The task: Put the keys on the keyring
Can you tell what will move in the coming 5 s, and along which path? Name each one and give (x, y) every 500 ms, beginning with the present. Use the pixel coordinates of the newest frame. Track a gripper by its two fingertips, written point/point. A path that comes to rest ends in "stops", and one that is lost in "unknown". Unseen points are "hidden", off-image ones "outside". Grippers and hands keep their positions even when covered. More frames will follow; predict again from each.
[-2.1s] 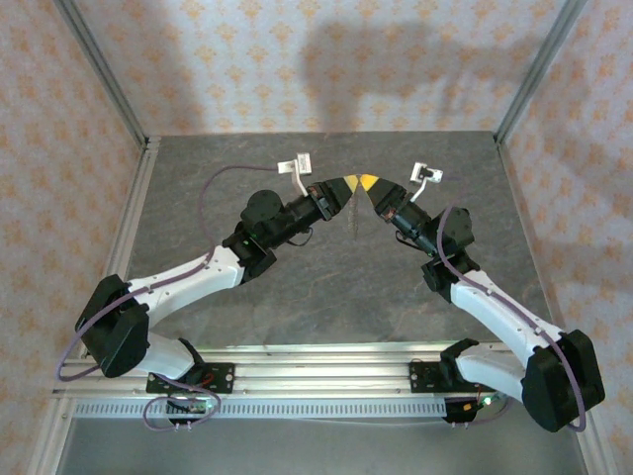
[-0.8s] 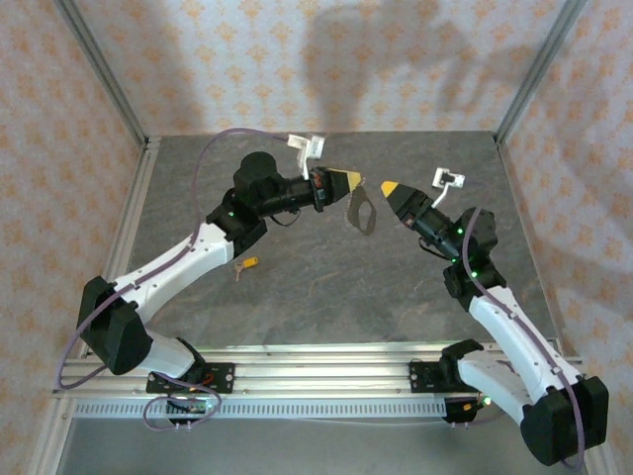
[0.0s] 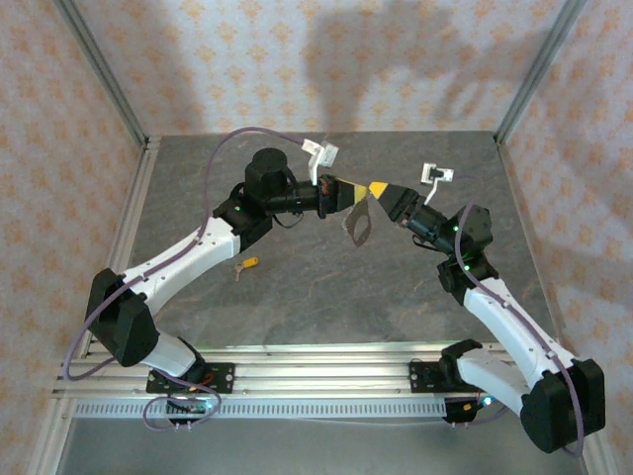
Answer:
metal keyring plate with small rings: (358, 220) (369, 221) (362, 218) (356, 211) (353, 209) (345, 210) (345, 210) (348, 210) (350, 211) (347, 215) (332, 214)
robot's left gripper: (364, 190)/(364, 190) (364, 190)/(365, 190) (364, 189)/(364, 189) (325, 171)/(338, 168) (337, 178)/(342, 176) (343, 183)/(348, 181) (347, 184)/(350, 183) (348, 185)/(350, 185) (352, 185)/(352, 185) (353, 188)/(353, 188) (324, 183)/(324, 183)
robot's right gripper: (372, 185)/(373, 186) (369, 190)/(370, 191) (370, 190)/(370, 190) (370, 185)/(370, 185) (358, 185)/(358, 185) (358, 184)/(358, 184) (358, 184)/(358, 184) (358, 184)/(358, 184) (358, 184)/(358, 184) (361, 185)/(361, 187) (378, 195)/(382, 199)

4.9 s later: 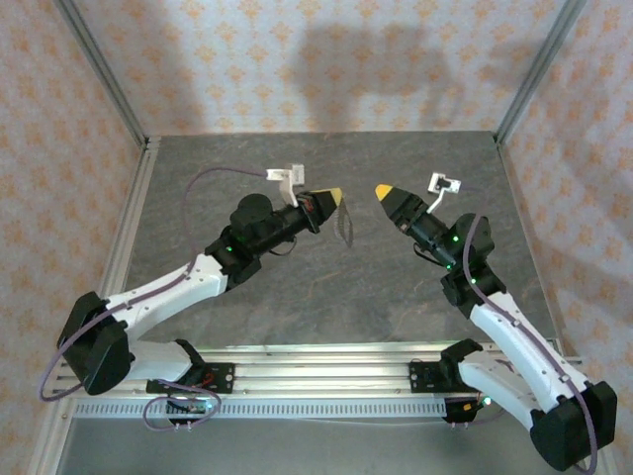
metal keyring plate with small rings: (343, 220) (285, 189) (252, 173) (242, 167) (239, 164) (256, 171) (278, 181) (285, 195) (288, 203) stops
key with yellow tag: hidden (245, 266) (245, 266) (245, 266) (245, 266) (283, 268) (331, 270) (342, 271) (343, 271) (340, 272) (334, 273)
robot's left gripper: (339, 190)/(339, 190) (278, 163)/(278, 163) (238, 147)/(238, 147) (221, 138)/(221, 138) (222, 134)/(222, 134) (225, 133)/(225, 133) (258, 147)/(258, 147) (279, 174)/(279, 174) (280, 178)/(280, 178) (283, 180)/(283, 180) (285, 181)/(285, 181)
robot's right gripper: (379, 187)/(382, 191) (337, 242)/(347, 247) (273, 263)/(285, 264) (253, 263)/(264, 265) (247, 259)/(256, 261) (262, 259)/(262, 259) (341, 267)/(342, 267) (357, 268)/(370, 272) (365, 270)/(368, 271) (328, 265)/(328, 265) (343, 263)/(352, 265)

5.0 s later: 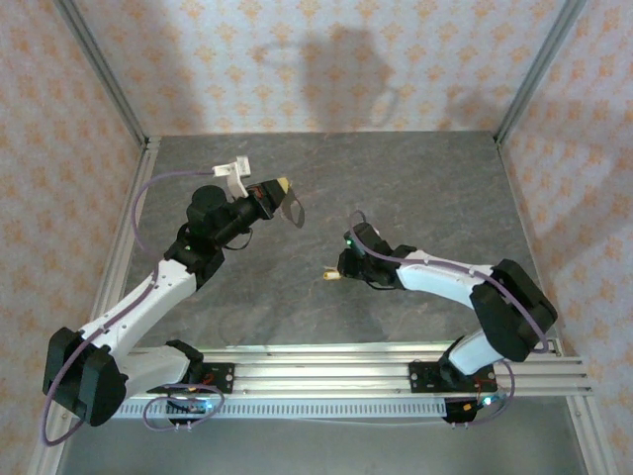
metal keyring plate with small rings: (292, 205) (293, 206) (294, 206) (296, 207) (296, 208) (295, 208) (294, 207) (296, 208) (311, 214) (326, 220) (339, 231)
key with yellow tag: (334, 273) (334, 273) (334, 273) (334, 273) (334, 273) (335, 273) (335, 273) (338, 270) (355, 247) (373, 224) (376, 213)
robot's left gripper: (285, 181)/(285, 181) (285, 181)/(285, 181) (285, 181)/(285, 181) (285, 181)/(285, 181) (285, 182)/(285, 182) (285, 182)/(285, 182) (285, 182)/(285, 182) (286, 183)/(286, 183) (314, 186)/(314, 186) (327, 198)/(327, 198) (336, 199)/(336, 199)
robot's right gripper: (343, 263)/(352, 265) (342, 265)/(350, 267) (342, 269)/(348, 270) (339, 268)/(346, 269) (339, 269)/(345, 270) (341, 269)/(344, 269) (342, 270)/(344, 270) (353, 257)/(353, 257) (382, 216)/(382, 216) (382, 211)/(382, 211) (382, 205)/(382, 205)

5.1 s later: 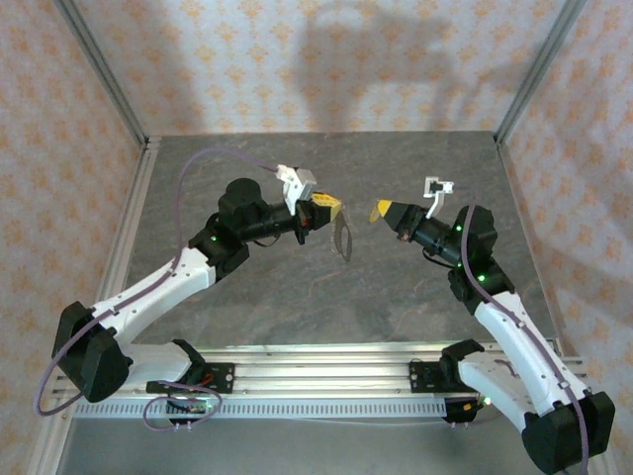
metal keyring plate with small rings: (341, 234) (350, 235) (344, 220) (346, 211) (347, 215) (362, 224) (353, 223) stops
key with yellow tag: (376, 212) (377, 211) (379, 220) (382, 211) (384, 191) (366, 198) (364, 201) (363, 201) (362, 201) (362, 202) (362, 207)
robot's left gripper: (339, 203)/(339, 203) (350, 211)/(350, 211) (348, 199)/(348, 199) (344, 178)/(344, 178) (346, 180)/(346, 180) (355, 193)/(355, 193) stops
robot's right gripper: (381, 203)/(381, 203) (383, 201)/(383, 201) (385, 212)/(385, 212) (387, 207)/(387, 207) (390, 182)/(390, 182) (370, 186)/(370, 186) (369, 190)/(369, 190) (368, 191)/(369, 191) (365, 190)/(365, 190) (366, 188)/(366, 188) (366, 197)/(366, 197)

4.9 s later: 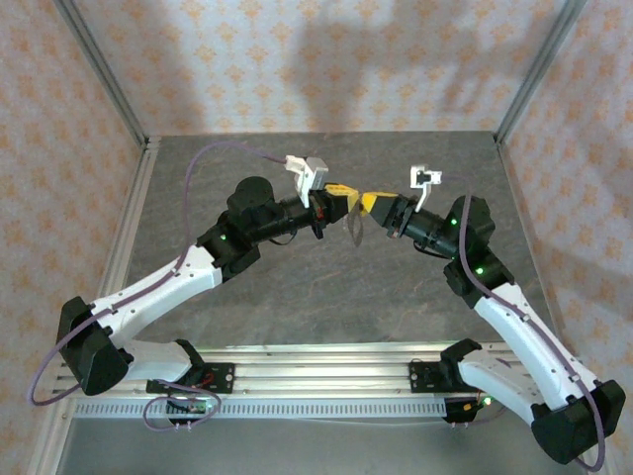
metal keyring plate with small rings: (354, 222) (357, 226) (352, 222) (351, 214) (350, 203) (349, 197) (348, 194) (344, 193) (339, 193) (342, 196) (346, 194)
key with yellow tag: (362, 207) (362, 210) (358, 209) (358, 196) (358, 187) (357, 184) (356, 185) (354, 189) (352, 193) (357, 181) (354, 181)
robot's left gripper: (357, 193)/(357, 193) (356, 194)/(356, 194) (354, 189)/(354, 189) (353, 178)/(353, 178) (347, 166)/(347, 166) (348, 166)/(348, 166) (348, 164)/(348, 164) (350, 165)/(350, 165) (350, 164)/(350, 164) stops
robot's right gripper: (365, 196)/(365, 196) (366, 199)/(366, 199) (361, 199)/(361, 199) (377, 195)/(382, 195) (392, 173)/(399, 176) (371, 158)/(375, 161) (356, 169)/(357, 169) (358, 176)/(359, 176) (350, 179)/(350, 179) (357, 192)/(362, 193) (378, 170)/(384, 171)

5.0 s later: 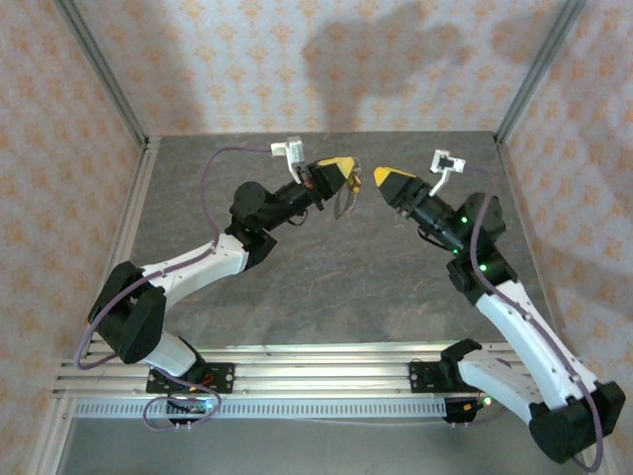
metal keyring plate with small rings: (346, 194) (347, 191) (347, 191) (347, 191) (346, 191) (347, 194) (346, 185) (343, 174) (341, 177) stops
key with yellow tag: (354, 181) (356, 183) (356, 182) (355, 182) (355, 181) (353, 180) (351, 172) (351, 164) stops
robot's left gripper: (351, 159)/(351, 159) (350, 160)/(350, 160) (349, 160)/(349, 160) (349, 160)/(349, 160) (349, 160)/(349, 160) (348, 160)/(348, 160) (316, 144)/(325, 145) (325, 135)/(333, 137) (336, 149)/(341, 150) stops
robot's right gripper: (378, 171)/(384, 171) (360, 160)/(363, 162) (361, 159)/(364, 161) (360, 159)/(363, 160) (356, 160)/(357, 161) (355, 161)/(355, 161) (359, 151)/(359, 151) (349, 144)/(349, 144) stops

